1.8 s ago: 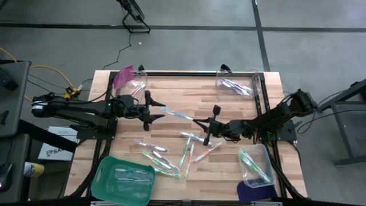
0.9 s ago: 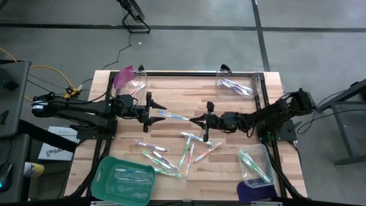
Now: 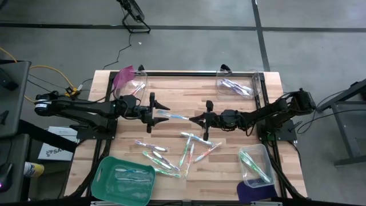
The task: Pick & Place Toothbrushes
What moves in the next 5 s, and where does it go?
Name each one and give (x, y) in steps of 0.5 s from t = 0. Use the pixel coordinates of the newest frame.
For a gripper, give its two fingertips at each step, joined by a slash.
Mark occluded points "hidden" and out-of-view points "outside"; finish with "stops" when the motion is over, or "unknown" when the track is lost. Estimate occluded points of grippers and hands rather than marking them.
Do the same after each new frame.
blue wrapped toothbrush: (173, 116) (173, 117) (172, 124) (172, 126) (172, 126) (173, 125) (173, 124) (159, 121) (139, 132) (128, 152) (126, 169)
robot's left gripper: (170, 110)/(169, 119) (171, 112)/(170, 118) (170, 119)/(168, 125) (172, 122)/(171, 128) (174, 126)/(172, 132) (174, 127)/(173, 129) (174, 127)/(174, 128) (162, 123)/(162, 123) (148, 134)/(147, 135) (134, 156)/(134, 157) (122, 172)/(121, 174)
robot's right gripper: (189, 119)/(189, 119) (189, 123)/(189, 123) (189, 124)/(189, 124) (189, 123)/(189, 123) (189, 123)/(189, 123) (189, 122)/(189, 122) (189, 125)/(189, 122) (189, 130)/(190, 121) stops

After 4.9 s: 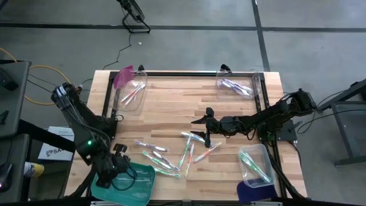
blue wrapped toothbrush: (125, 168) (129, 173) (137, 177) stops
light blue wrapped toothbrush: (197, 138) (197, 138) (197, 138) (197, 138) (197, 138) (197, 138) (197, 138) (197, 138) (195, 137) (194, 129) (193, 121)
robot's left gripper: (122, 171)/(122, 173) (123, 172)/(121, 174) (123, 170)/(119, 177) (132, 158)/(129, 165) (144, 137)/(142, 143) (159, 127)/(157, 133) (169, 110)/(167, 117) (172, 109)/(170, 115) (172, 110)/(170, 117) (172, 110)/(170, 117) (175, 110)/(174, 116)
robot's right gripper: (191, 131)/(191, 123) (191, 132)/(192, 124) (191, 132)/(192, 124) (193, 132)/(194, 124) (198, 137)/(198, 131) (198, 139)/(199, 132) (199, 142)/(199, 135) (199, 143)/(199, 136) (198, 137)/(199, 135) (198, 131)/(198, 130) (199, 117)/(200, 116)

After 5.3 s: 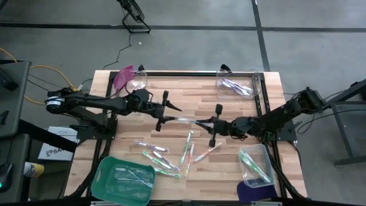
light blue wrapped toothbrush: (192, 121) (190, 123) (188, 120) (189, 119) (189, 119) (188, 120) (186, 120) (171, 119) (155, 132) (139, 145) (130, 156)
robot's left gripper: (182, 111)/(180, 118) (186, 118)/(183, 125) (186, 118)/(184, 125) (186, 119)/(184, 127) (187, 119)/(186, 124) (187, 121)/(187, 122) (187, 122)/(187, 122) (176, 120)/(175, 120) (157, 133)/(157, 134) (138, 144)/(138, 145) (128, 163)/(128, 164)
robot's right gripper: (196, 122)/(196, 121) (193, 123)/(193, 122) (189, 119)/(189, 118) (189, 117)/(189, 117) (189, 116)/(189, 116) (189, 118)/(189, 115) (191, 123)/(192, 113) (203, 131)/(203, 119) stops

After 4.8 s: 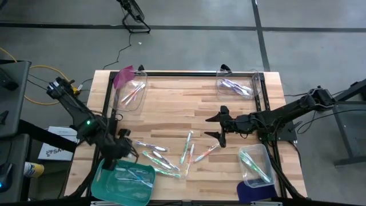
light blue wrapped toothbrush: (129, 153) (131, 160) (133, 168) (134, 174) stops
orange wrapped toothbrush: (208, 152) (208, 152) (208, 152) (208, 152) (208, 152) (208, 152) (208, 152) (207, 152) (207, 151) (208, 146) (206, 134)
robot's left gripper: (129, 156)/(129, 157) (129, 170)/(129, 171) (127, 169)/(125, 175) (132, 154)/(128, 161) (147, 124)/(145, 131) (168, 120)/(166, 126) (175, 113)/(172, 120) (174, 114)/(171, 121) (173, 115)/(171, 122) (174, 115)/(172, 121) (177, 112)/(175, 119)
robot's right gripper: (204, 132)/(205, 121) (205, 132)/(206, 121) (206, 132)/(207, 122) (208, 133)/(209, 123) (212, 136)/(213, 125) (215, 144)/(213, 134) (215, 155)/(211, 145) (214, 152)/(213, 146) (214, 149)/(214, 149) (219, 149)/(219, 149) (217, 131)/(217, 131)

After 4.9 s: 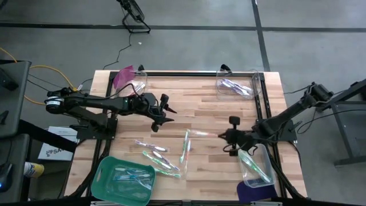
orange wrapped toothbrush: (207, 134) (200, 132) (192, 128) (187, 124) (187, 124) (180, 116) (169, 103) (153, 93) (138, 88) (133, 87) (133, 88)
robot's left gripper: (177, 113)/(174, 119) (186, 116)/(184, 123) (187, 122)/(184, 129) (187, 123)/(183, 130) (185, 126)/(185, 126) (187, 124)/(186, 124) (179, 102)/(179, 103) (156, 87)/(157, 88) (139, 83)/(140, 83) (135, 84)/(135, 85) (133, 82)/(137, 86)
robot's right gripper: (218, 136)/(218, 136) (210, 126)/(210, 126) (196, 126)/(196, 126) (192, 122)/(192, 122) (192, 122)/(192, 122) (192, 124)/(192, 122) (197, 125)/(199, 113) stops

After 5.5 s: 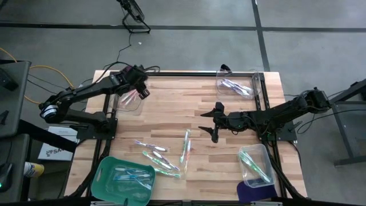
robot's left gripper: (140, 78)/(144, 83) (151, 88)/(151, 89) (147, 84)/(147, 84) (140, 78)/(140, 78) (139, 84)/(139, 84) (136, 86)/(136, 86) (131, 86)/(131, 86) (131, 85)/(131, 85) (135, 89)/(135, 89) (136, 87)/(136, 87) (145, 93)/(145, 93)

